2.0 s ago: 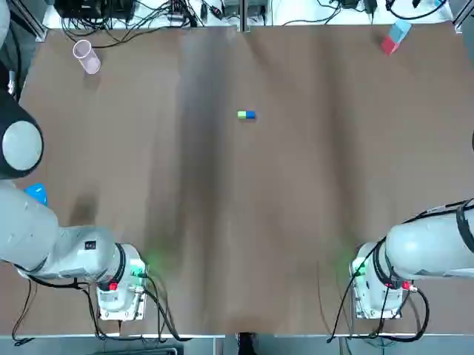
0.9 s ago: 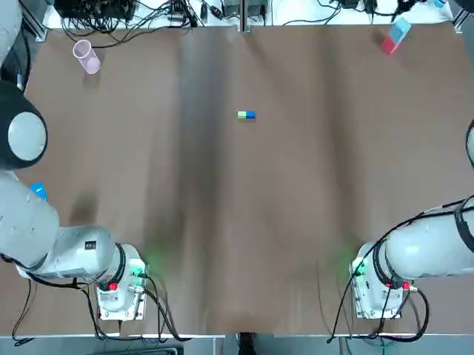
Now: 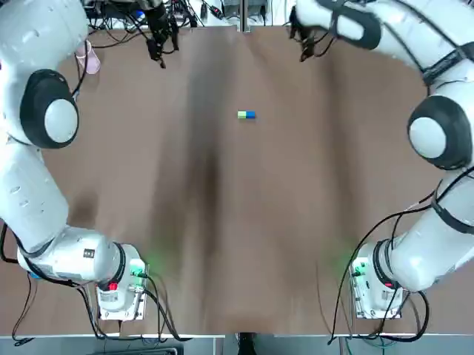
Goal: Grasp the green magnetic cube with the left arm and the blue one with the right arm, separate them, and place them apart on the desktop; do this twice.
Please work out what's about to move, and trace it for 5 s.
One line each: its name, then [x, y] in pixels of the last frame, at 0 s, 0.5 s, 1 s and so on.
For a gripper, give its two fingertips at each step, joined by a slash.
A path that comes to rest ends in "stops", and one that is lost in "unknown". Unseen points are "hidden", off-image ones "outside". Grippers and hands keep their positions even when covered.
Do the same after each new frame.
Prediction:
left gripper: [163, 68]/[177, 50] [195, 78]/[201, 58] [216, 93]/[221, 75] [224, 101]/[227, 82] [230, 103]/[232, 85] [234, 112]/[237, 95] [238, 119]/[241, 102] [239, 120]/[242, 105] [241, 121]/[243, 109] [240, 119]/[242, 110] [238, 117]/[240, 110]
right gripper: [301, 61]/[290, 39] [267, 92]/[265, 72] [250, 115]/[249, 96] [245, 121]/[245, 103] [242, 127]/[242, 108] [246, 127]/[246, 109] [248, 128]/[248, 110] [247, 124]/[247, 112] stops

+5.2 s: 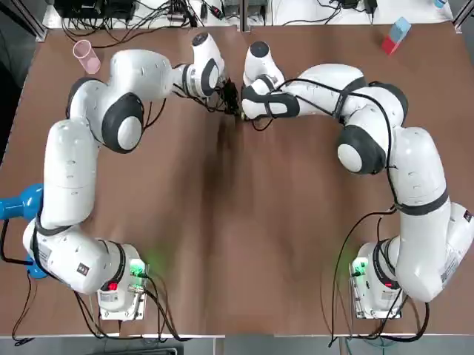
green magnetic cube: hidden [216, 92] [214, 83] [212, 74] [210, 68] hidden hidden hidden hidden hidden hidden
left gripper: [237, 116]/[239, 109] [216, 96]/[218, 89] [213, 86]/[215, 79] [210, 77]/[213, 70] [214, 82]/[218, 72] [227, 111]/[232, 92] [232, 126]/[236, 108] [234, 129]/[238, 111] [237, 131]/[240, 114] [238, 131]/[241, 115] [239, 128]/[242, 117]

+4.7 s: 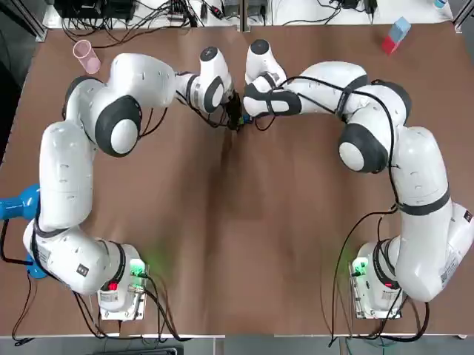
green magnetic cube: [241, 121] [241, 121] [241, 121] [241, 122] [239, 125] [230, 129] [221, 133] [212, 158] [203, 198] [204, 216] [206, 225]
left gripper: [238, 130]/[241, 116] [240, 126]/[242, 118] [240, 127]/[242, 118] [240, 127]/[242, 119] [237, 129]/[240, 121] [227, 133]/[231, 126] [218, 136]/[223, 130] [209, 160]/[215, 155] [200, 199]/[207, 195] [200, 216]/[207, 213] [192, 195]/[207, 188]
right gripper: [250, 123]/[250, 114] [250, 123]/[250, 114] [250, 123]/[250, 114] [250, 123]/[250, 114] [250, 123]/[250, 113] [249, 124]/[249, 112] [249, 125]/[249, 110] [253, 122]/[253, 105] [261, 116]/[261, 98] [273, 112]/[273, 93] [283, 109]/[283, 91]

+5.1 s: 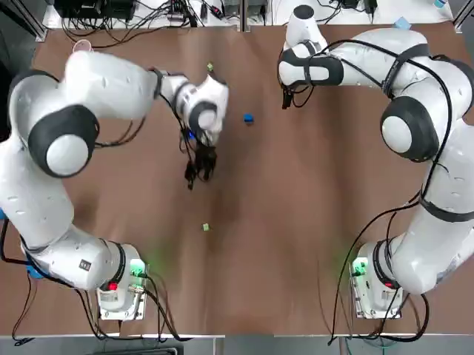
left gripper: [190, 189]/[207, 181] [201, 137]/[213, 121] [224, 125]/[230, 107] [236, 131]/[241, 112] [239, 128]/[243, 114] [242, 126]/[245, 115] [244, 124]/[247, 115] [244, 124]/[247, 115] [244, 120]/[246, 112] [243, 117]/[245, 109] [243, 116]/[245, 108]
right gripper: [284, 109]/[285, 90] [286, 109]/[287, 91] [287, 109]/[287, 91] [287, 109]/[287, 91] [287, 109]/[287, 91] [287, 109]/[287, 91] [286, 109]/[287, 91] [282, 110]/[283, 92] [269, 115]/[270, 97] [257, 120]/[258, 102] [252, 123]/[253, 105]

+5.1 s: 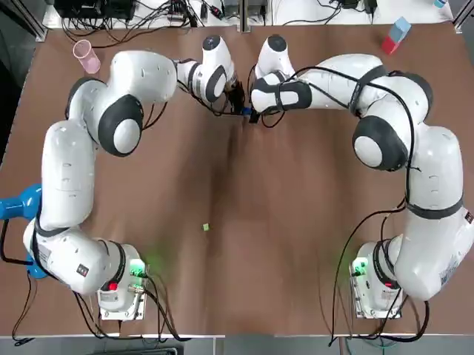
blue magnetic cube: [247, 110] [245, 108] [245, 108] [245, 108] [245, 109] [246, 109] [256, 112] [269, 116] [275, 139] [271, 185] [274, 207]
blue magnetic cube: [246, 112] [244, 110] [244, 110] [244, 110] [244, 111] [243, 110] [245, 113] [248, 117] [255, 124] [265, 134] [266, 135]
left gripper: [243, 116]/[245, 108] [241, 114]/[243, 106] [241, 114]/[243, 106] [241, 114]/[243, 106] [241, 114]/[244, 106] [241, 113]/[243, 106] [243, 116]/[246, 109] [247, 120]/[250, 113] [254, 128]/[257, 120] [263, 138]/[267, 130] [254, 125]/[260, 111]
right gripper: [252, 123]/[253, 105] [251, 122]/[253, 104] [248, 121]/[250, 104] [248, 118]/[249, 104] [247, 114]/[248, 106] [248, 113]/[249, 105] [258, 117]/[258, 108] [270, 121]/[269, 112] [275, 144]/[274, 135] [272, 189]/[270, 181] [274, 211]/[272, 202]

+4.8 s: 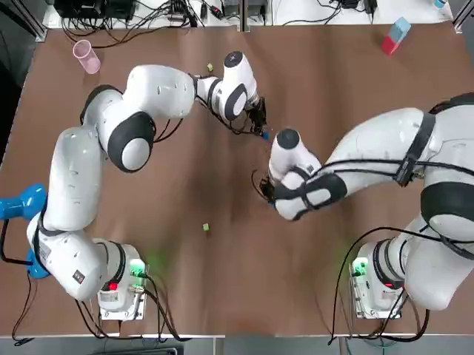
blue magnetic cube: [272, 203] [276, 212] stops
blue magnetic cube: [266, 135] [266, 135] [266, 135] [266, 135] [266, 135] [266, 135] [266, 135] hidden hidden hidden [267, 79]
left gripper: [262, 138]/[267, 129] [243, 105]/[250, 85] [204, 65]/[216, 46] [181, 58]/[199, 40] outside outside outside outside outside outside outside
right gripper: [273, 207]/[270, 199] [276, 216]/[275, 208] [275, 220]/[274, 207] [270, 207]/[269, 190] [260, 175]/[260, 157] [261, 137]/[261, 119] [261, 130]/[261, 113] [263, 136]/[262, 122] [264, 137]/[263, 128] [266, 118]/[265, 109] [267, 83]/[267, 75]

